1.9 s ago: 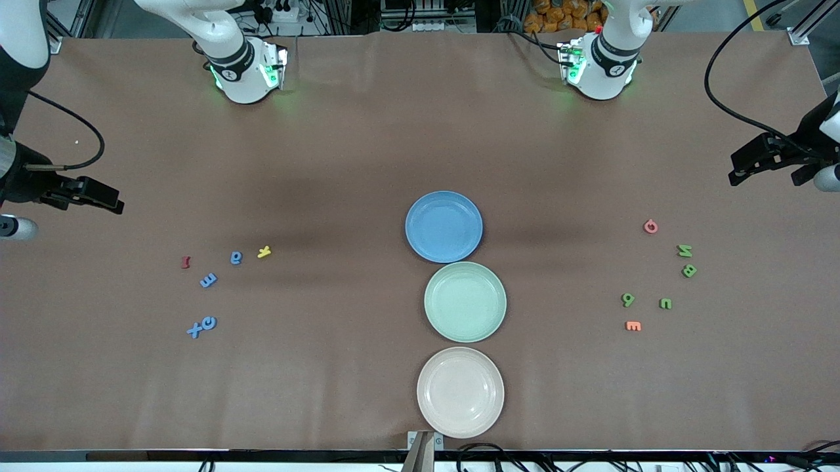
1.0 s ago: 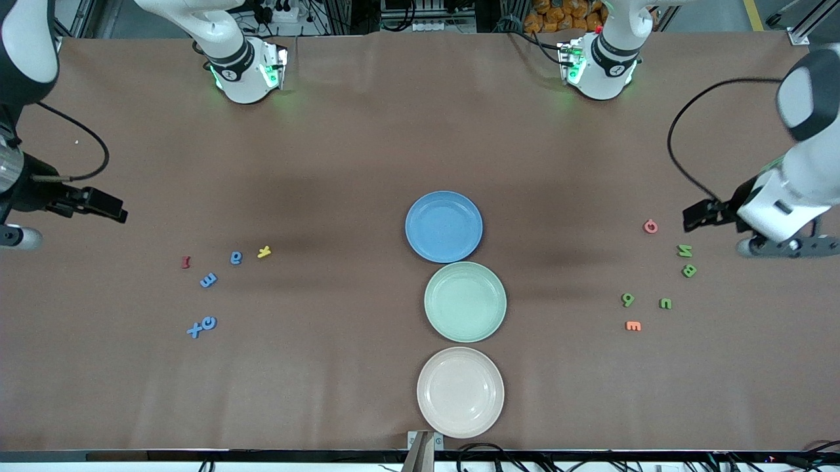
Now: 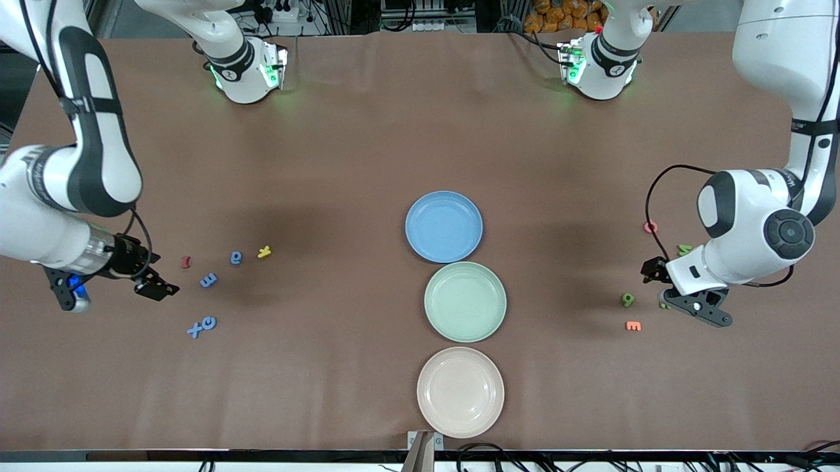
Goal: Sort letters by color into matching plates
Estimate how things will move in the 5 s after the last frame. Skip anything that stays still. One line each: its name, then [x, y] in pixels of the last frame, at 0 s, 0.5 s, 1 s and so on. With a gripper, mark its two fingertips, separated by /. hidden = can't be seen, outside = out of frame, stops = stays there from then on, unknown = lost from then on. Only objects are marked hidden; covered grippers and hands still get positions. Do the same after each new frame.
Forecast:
robot's left gripper: [647, 281]/[685, 298] [621, 280]/[655, 298] [612, 286]/[645, 304] [611, 284]/[642, 303] [612, 285]/[636, 301] [614, 288]/[635, 303] [618, 293]/[632, 303] [626, 302]/[635, 309] [598, 296]/[608, 301] [534, 281]/[544, 281] [498, 279]/[507, 277]
robot's right gripper: [158, 261]/[175, 290] [179, 266]/[193, 296] [189, 267]/[202, 295] [194, 272]/[206, 297] [201, 279]/[207, 292] [204, 279]/[210, 291] [205, 281]/[209, 289] [209, 282]/[215, 288] [214, 281]/[224, 283] [282, 265]/[292, 266] [343, 240]/[353, 240]

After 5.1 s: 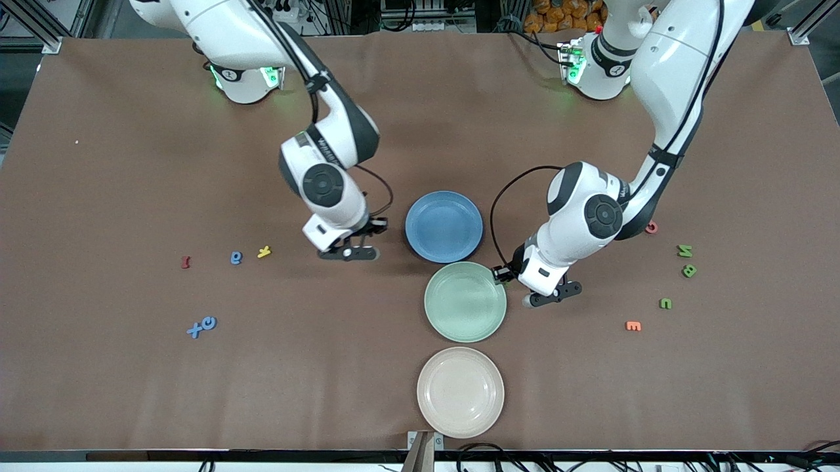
robot's left gripper: [495, 281]/[504, 278] [489, 287]/[497, 284] [488, 290]/[496, 287] [481, 296]/[507, 285] [532, 303]/[564, 294] [615, 299]/[651, 301] [652, 297]/[688, 300] [654, 302]/[687, 303] [658, 301]/[683, 304] [665, 304]/[675, 305] [647, 312]/[657, 313]
robot's right gripper: [360, 232]/[371, 232] [397, 211]/[407, 212] [407, 211]/[416, 212] [415, 212]/[425, 213] [423, 217]/[434, 219] [410, 219]/[443, 225] [358, 250]/[393, 257] [283, 277]/[319, 281] [221, 281]/[259, 280] [207, 278]/[243, 273] [207, 270]/[241, 265]

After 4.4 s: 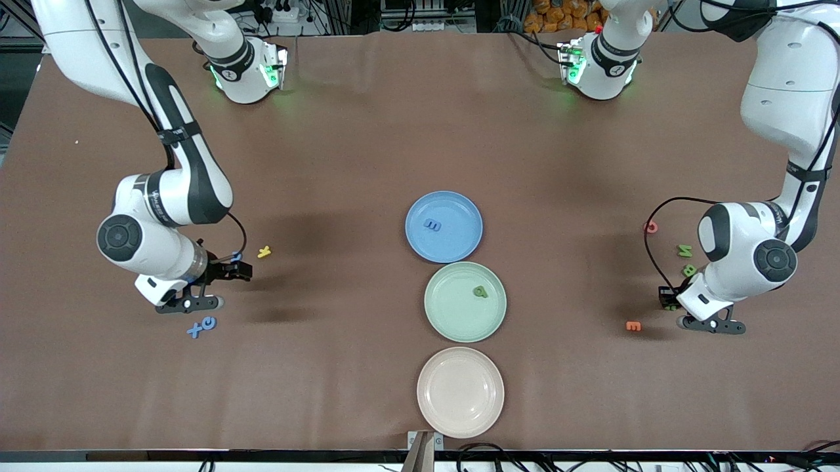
green letter u: [668, 304] hidden hidden hidden hidden hidden hidden [472, 279] stops
robot's left gripper: [664, 304]/[675, 305] [655, 310]/[666, 311] [600, 310]/[610, 309] [537, 294]/[547, 292] [488, 282]/[498, 279] [476, 283]/[487, 279] [488, 293]/[521, 280] [574, 282]/[613, 274] [612, 273]/[650, 269] [646, 264]/[682, 268] [661, 262]/[694, 272]
robot's right gripper: [210, 280]/[246, 277] [207, 271]/[242, 265] [205, 266]/[239, 261] [208, 260]/[241, 257] [214, 256]/[247, 253] [224, 255]/[248, 252] [227, 256]/[244, 254] [229, 262]/[245, 261] stops

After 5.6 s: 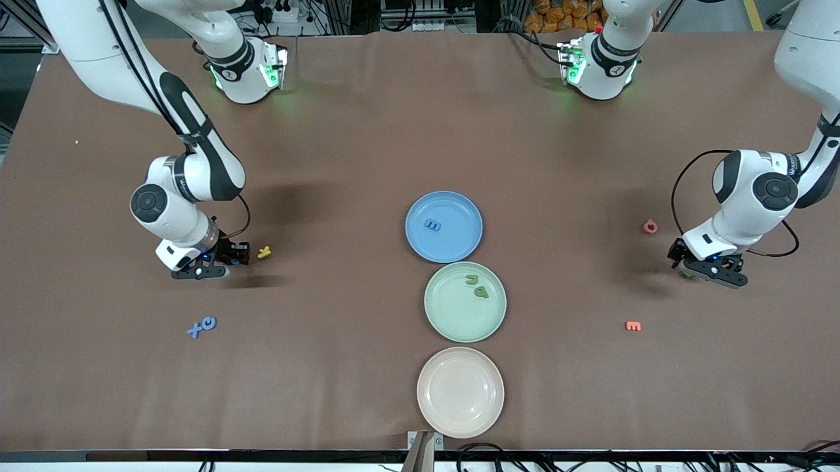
robot's left gripper: [675, 267]/[707, 277] [680, 266]/[710, 276] [685, 264]/[713, 273] [682, 266]/[708, 273] [677, 270]/[700, 277] [681, 272]/[698, 277] [685, 274]/[694, 277] [690, 274]/[700, 277] [666, 288]/[676, 290] [581, 293]/[591, 291] [528, 287]/[536, 282]
robot's right gripper: [230, 262]/[245, 261] [231, 262]/[241, 261] [231, 262]/[241, 261] [231, 262]/[240, 261] [224, 262]/[233, 261] [226, 266]/[236, 266] [285, 262]/[294, 264] [356, 230]/[366, 232] [402, 218]/[411, 220] [419, 215]/[429, 218] [411, 219]/[435, 225]

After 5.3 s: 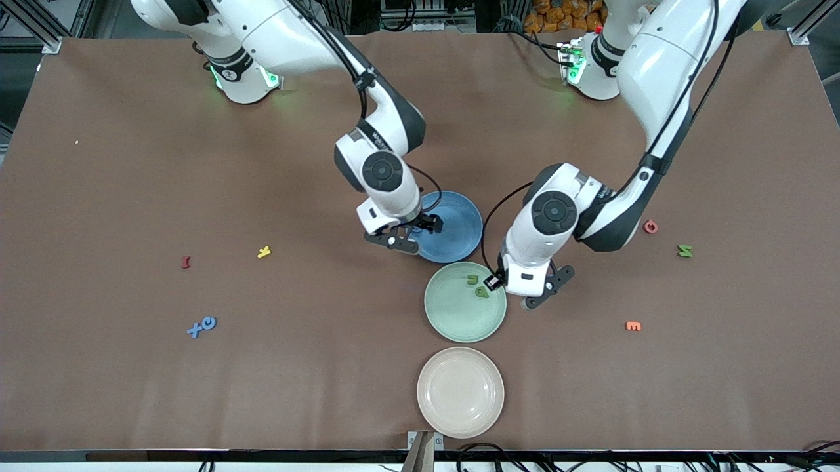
robot's left gripper: [498, 284]/[505, 278] [485, 289]/[492, 283] [483, 302]/[506, 282] [559, 298]/[592, 282] [616, 297]/[649, 285] [645, 286]/[679, 280] [675, 268]/[708, 265] [681, 246]/[711, 245] [677, 244]/[703, 245] [671, 251]/[696, 253] [675, 254]/[695, 256]
robot's right gripper: [398, 221]/[431, 230] [326, 257]/[359, 269] [232, 288]/[262, 307] [182, 293]/[205, 319] [183, 306]/[200, 334] [185, 311]/[200, 339] [198, 314]/[213, 341] [200, 316]/[214, 341] [203, 323]/[211, 337] stops

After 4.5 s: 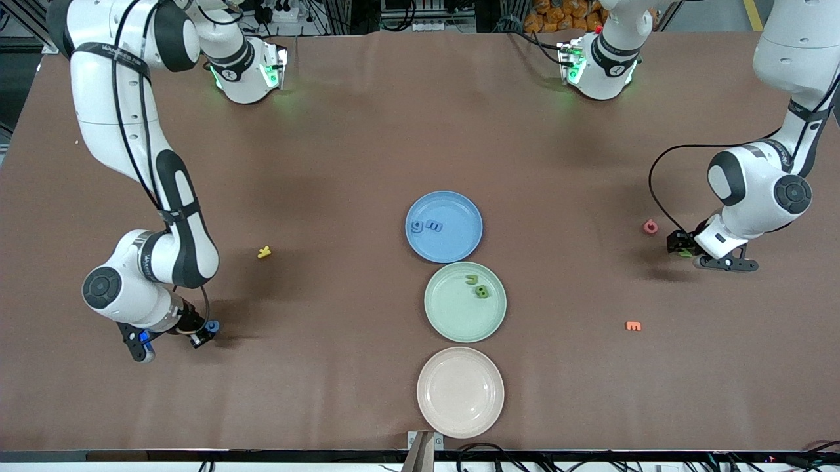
round blue letter G: [213, 326] [216, 326] [218, 326] [219, 326] [222, 324] [228, 316] [234, 309] hidden hidden hidden [429, 232]
robot's left gripper: [671, 250]/[696, 252] [674, 254]/[695, 256] [680, 257]/[693, 258] [667, 270]/[681, 271] [613, 282]/[627, 280] [563, 289]/[576, 285] [519, 292]/[530, 285] [488, 298]/[498, 289] [479, 293]/[488, 284] [479, 294]/[489, 284] [475, 302]/[498, 281]
robot's right gripper: [204, 325]/[211, 336] [207, 325]/[213, 336] [210, 325]/[217, 336] [211, 327]/[217, 336] [211, 327]/[218, 336] [215, 317]/[224, 325] [252, 304]/[264, 308] [329, 272]/[342, 274] [380, 233]/[393, 232] [396, 219]/[409, 217] [403, 221]/[416, 219]

